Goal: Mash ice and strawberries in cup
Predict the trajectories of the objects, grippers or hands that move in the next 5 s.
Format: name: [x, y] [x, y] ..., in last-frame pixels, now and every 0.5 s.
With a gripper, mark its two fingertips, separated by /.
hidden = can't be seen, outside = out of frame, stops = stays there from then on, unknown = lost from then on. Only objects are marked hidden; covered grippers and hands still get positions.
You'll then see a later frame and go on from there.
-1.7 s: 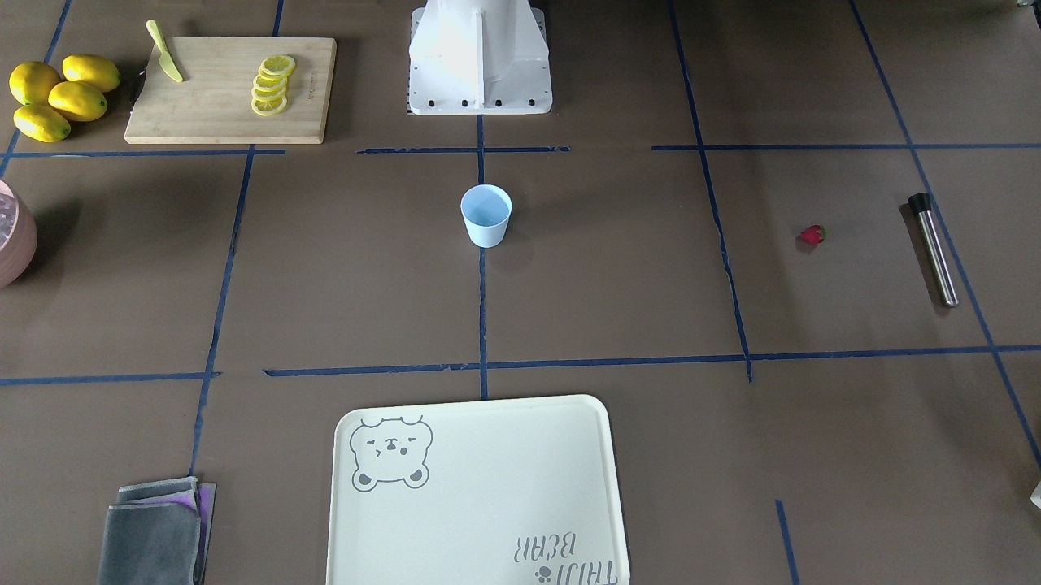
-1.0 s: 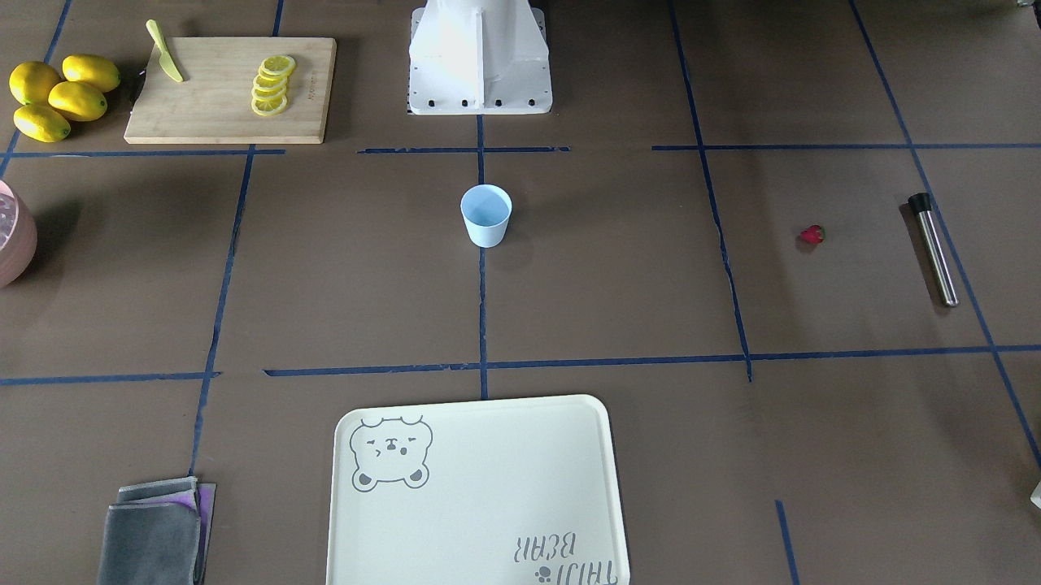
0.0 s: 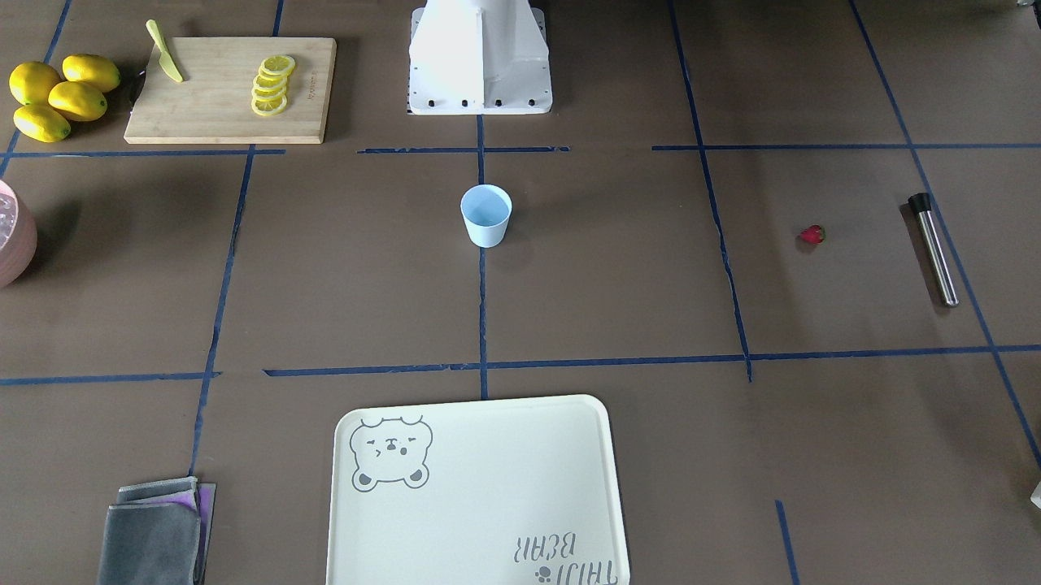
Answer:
clear ice cube: hidden hidden [280, 216] [385, 197] [463, 185] [478, 192] [485, 212] hidden hidden hidden hidden
robot's right gripper: outside [55, 213]/[35, 219] [296, 214]/[277, 218] [434, 192]/[417, 195] [477, 190]/[460, 193] [490, 191]/[473, 194] [500, 193]/[482, 197] [513, 187]/[466, 196] [475, 190]/[411, 200] [328, 189]/[254, 196] [175, 183]/[92, 197]

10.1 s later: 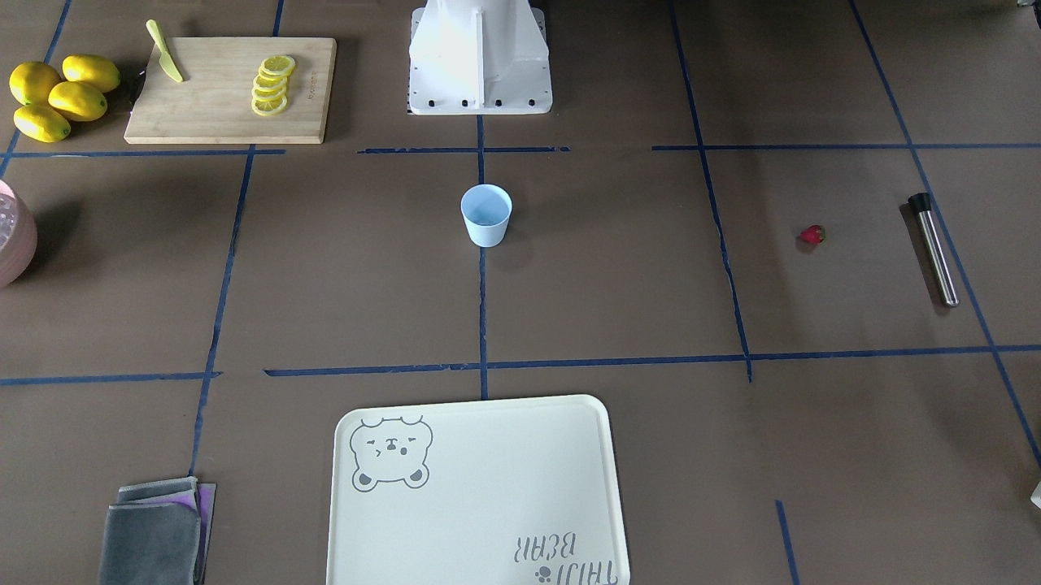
clear ice cube: hidden hidden hidden hidden hidden hidden [226, 220] [367, 193] [470, 180] [495, 193] [491, 204]
robot's right gripper: outside outside outside outside outside [29, 225]/[12, 236] [258, 213]/[244, 222] [424, 179]/[410, 184] [484, 178]/[471, 182] [504, 187]/[491, 191] [500, 191]/[487, 195]

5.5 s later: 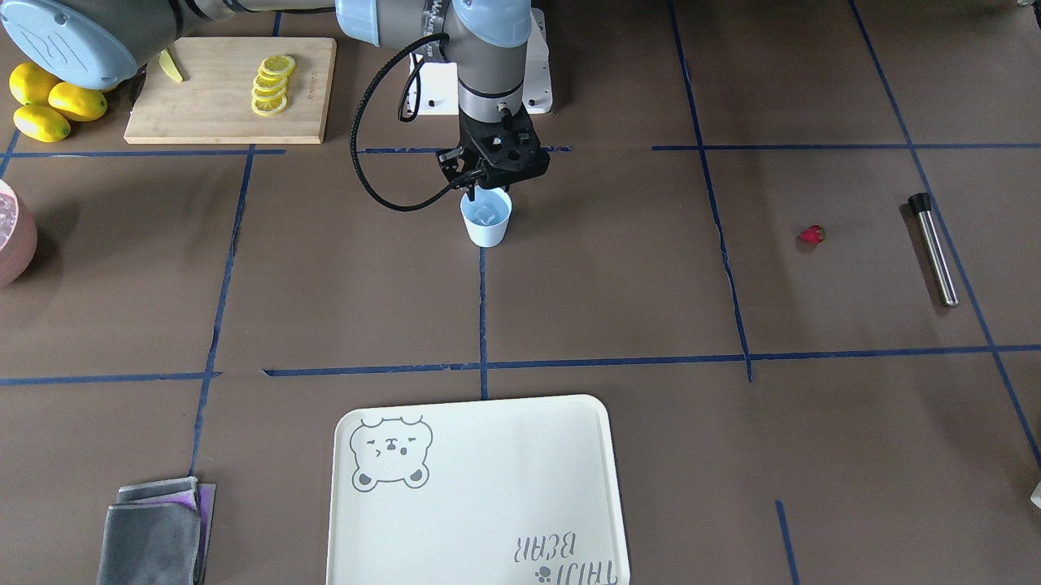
robot's right gripper: [503, 190]/[475, 198] [508, 180]/[451, 195] [377, 172]/[310, 181] [223, 189]/[153, 193] [70, 198]/[2, 205] outside outside outside outside outside outside

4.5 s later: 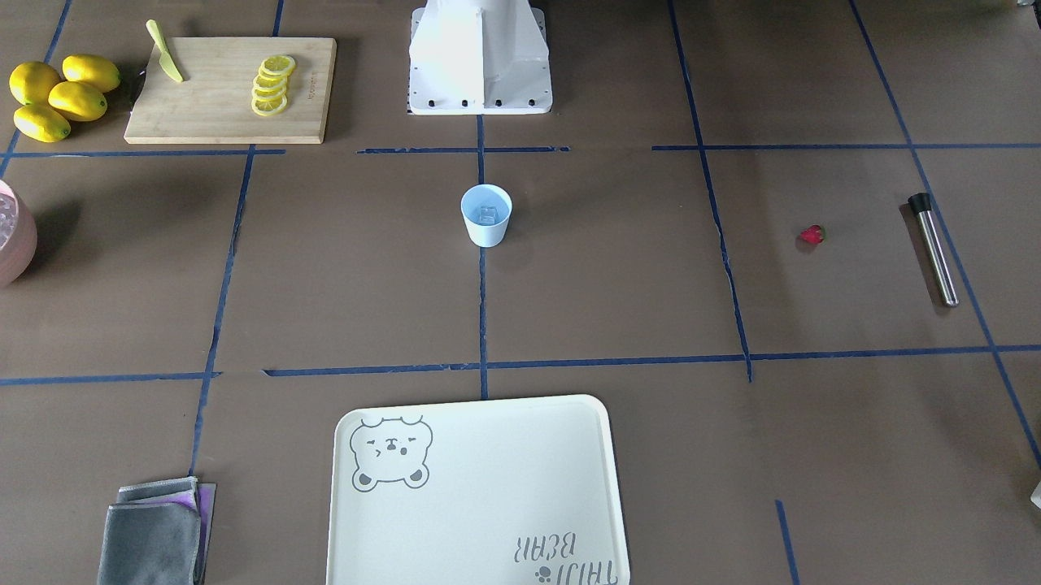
clear ice cube: hidden hidden hidden hidden hidden hidden hidden [189, 231] [304, 216] [410, 203] [442, 200]
robot's right gripper: outside outside outside outside outside outside outside [120, 226]/[102, 230] [332, 212]/[316, 215] [456, 196]/[441, 197] [489, 193]/[475, 194]

